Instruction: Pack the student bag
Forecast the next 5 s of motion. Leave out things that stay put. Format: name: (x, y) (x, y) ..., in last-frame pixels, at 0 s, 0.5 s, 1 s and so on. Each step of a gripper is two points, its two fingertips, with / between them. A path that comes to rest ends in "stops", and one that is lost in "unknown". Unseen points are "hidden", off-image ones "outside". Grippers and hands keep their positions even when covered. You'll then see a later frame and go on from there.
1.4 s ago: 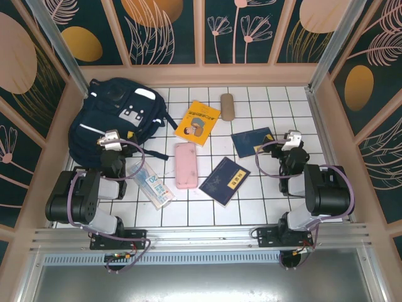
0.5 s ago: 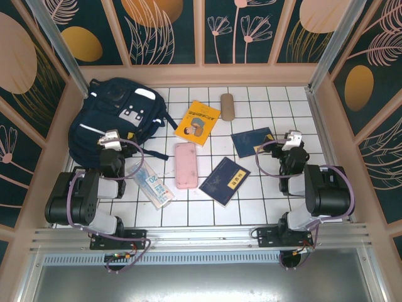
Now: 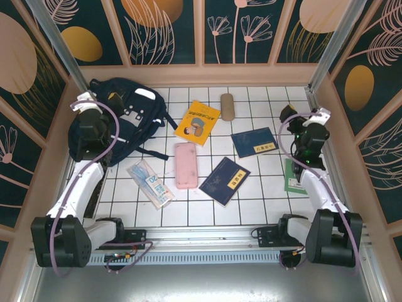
navy backpack: (117, 120) (117, 120) (117, 120) (125, 119) (146, 118) (159, 118) (162, 118) (162, 118) (160, 117) (157, 114) (155, 113)
yellow book: (197, 123) (197, 123) (197, 123) (203, 124) (217, 128) (227, 130) (230, 132) stops
brown glasses case: (227, 107) (227, 107) (227, 107) (230, 106) (238, 105) (242, 103) stops
pink pencil case: (186, 165) (186, 165) (186, 165) (186, 166) (188, 168) (189, 171) stops
small blue notebook with yellow label: (254, 142) (254, 142) (254, 142) (256, 142) (261, 143) (266, 144) stops
robot's left gripper: (90, 107)/(112, 96) (122, 116)/(137, 110) (151, 106)/(161, 104) (161, 107)/(162, 107) (184, 112)/(184, 112) (200, 118)/(208, 122) (164, 133)/(174, 131) (160, 157)/(168, 153) (160, 161)/(167, 158) (160, 148)/(168, 146) (170, 150)/(175, 149)
robot's right gripper: (291, 106)/(310, 116) (260, 110)/(277, 119) (236, 118)/(254, 124) (235, 119)/(253, 126) (233, 117)/(251, 124) (229, 119)/(245, 126) (203, 130)/(215, 136) (194, 132)/(203, 138) (195, 133)/(196, 133) (191, 122)/(192, 123) (190, 124)/(191, 124)

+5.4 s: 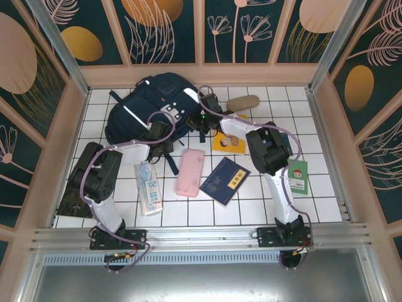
navy backpack: (153, 111) (153, 111) (153, 111) (153, 111) (153, 111) (153, 111) (153, 111) (153, 111) (155, 111) (160, 113) (168, 115)
robot's left gripper: (162, 146)/(168, 144) (170, 144)/(176, 143) (176, 141)/(183, 139) (178, 142)/(181, 141) (178, 142)/(178, 142) (173, 146)/(179, 144) (174, 145)/(179, 143) (177, 143)/(177, 143) (157, 146)/(157, 146) (137, 154)/(137, 154) (158, 151)/(158, 151)
robot's right gripper: (189, 123)/(189, 124) (188, 123)/(188, 124) (188, 123)/(188, 124) (188, 123)/(188, 124) (188, 123)/(188, 124) (188, 124)/(188, 124) (188, 124)/(188, 125) (188, 124)/(188, 125) (191, 120)/(192, 121) (195, 116)/(196, 116) (201, 109)/(211, 116)

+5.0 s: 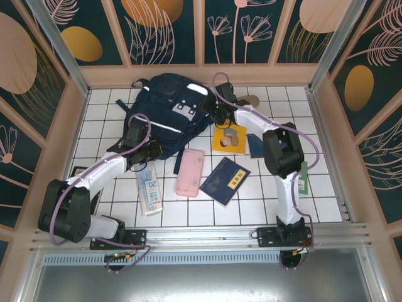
navy backpack: (168, 115) (173, 115) (173, 115) (176, 115) (177, 115) (168, 115) (169, 115) (169, 116) (170, 116) (171, 116) (173, 115)
robot's left gripper: (158, 151)/(158, 151) (169, 149)/(169, 149) (170, 148)/(170, 147) (163, 147)/(163, 147) (135, 140)/(135, 140) (145, 143)/(145, 143) (183, 150)/(184, 150) (188, 148)/(188, 148) (187, 149)/(187, 149) (163, 148)/(163, 148) (142, 142)/(142, 142)
robot's right gripper: (201, 109)/(211, 116) (183, 131)/(194, 139) (179, 138)/(188, 145) (188, 137)/(189, 137) (193, 131)/(194, 132) (200, 114)/(200, 114) (218, 93)/(226, 99) (206, 125)/(216, 130) (201, 141)/(202, 142) (209, 134)/(210, 134) (206, 133)/(206, 133)

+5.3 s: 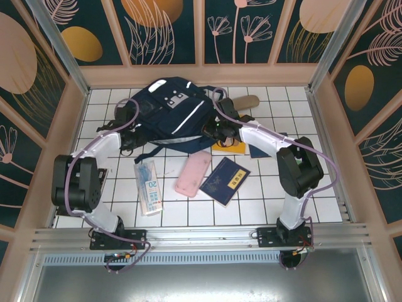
navy backpack: (173, 115) (174, 115) (174, 115) (173, 115) (166, 113) (162, 113) (158, 113) (155, 113) (153, 112) stops
robot's left gripper: (136, 144)/(142, 141) (151, 132)/(160, 130) (186, 121)/(196, 124) (189, 124)/(200, 127) (178, 127)/(185, 129) (181, 123)/(190, 123) (206, 137)/(213, 138) (210, 139)/(216, 139) (208, 138)/(213, 138) stops
robot's right gripper: (205, 131)/(205, 131) (208, 121)/(221, 128) (224, 121)/(240, 129) (230, 122)/(245, 131) (231, 121)/(247, 131) (237, 130)/(249, 137) (239, 140)/(248, 145) (234, 133)/(243, 138) (233, 133)/(239, 137) (233, 133)/(238, 137) (233, 135)/(241, 140)

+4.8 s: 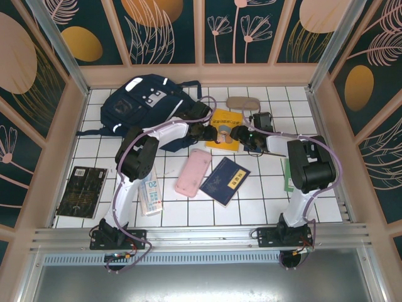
robot's left gripper: (207, 137)/(214, 137) (205, 134)/(213, 133) (207, 134)/(208, 134) (204, 132)/(205, 132) (204, 132)/(206, 132) (204, 133)/(206, 132) (205, 135)/(207, 134) stops
robot's right gripper: (232, 134)/(240, 139) (235, 135)/(244, 140) (230, 132)/(239, 137) (228, 134)/(234, 138) (229, 130)/(235, 135) (229, 125)/(234, 130) (230, 124)/(236, 129) (230, 124)/(236, 129) (231, 130)/(240, 135) (235, 130)/(247, 135) (225, 128)/(235, 133)

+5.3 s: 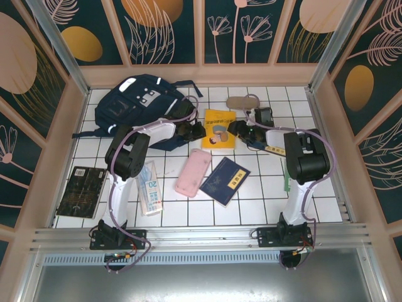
navy backpack: (146, 112) (146, 112) (146, 112) (146, 112) (146, 112) (147, 112) (150, 112) (161, 112) (163, 112) stops
yellow book: (219, 130) (221, 126) (222, 126) (224, 124) (226, 121) (225, 119) (220, 117) (210, 113) hidden hidden hidden
robot's left gripper: (203, 137)/(205, 136) (206, 138)/(208, 137) (207, 139)/(209, 139) (194, 118)/(203, 117) (167, 120)/(178, 122) (169, 125)/(169, 125) (168, 109)/(168, 109) (167, 91)/(167, 91) stops
robot's right gripper: (227, 129)/(233, 134) (218, 133)/(223, 137) (226, 134)/(228, 136) (228, 130)/(230, 131) (230, 130)/(231, 131) (228, 129)/(230, 131) (225, 127)/(226, 129) (207, 121)/(209, 122) (176, 114)/(177, 116) (153, 108)/(155, 112) (157, 110)/(165, 120)

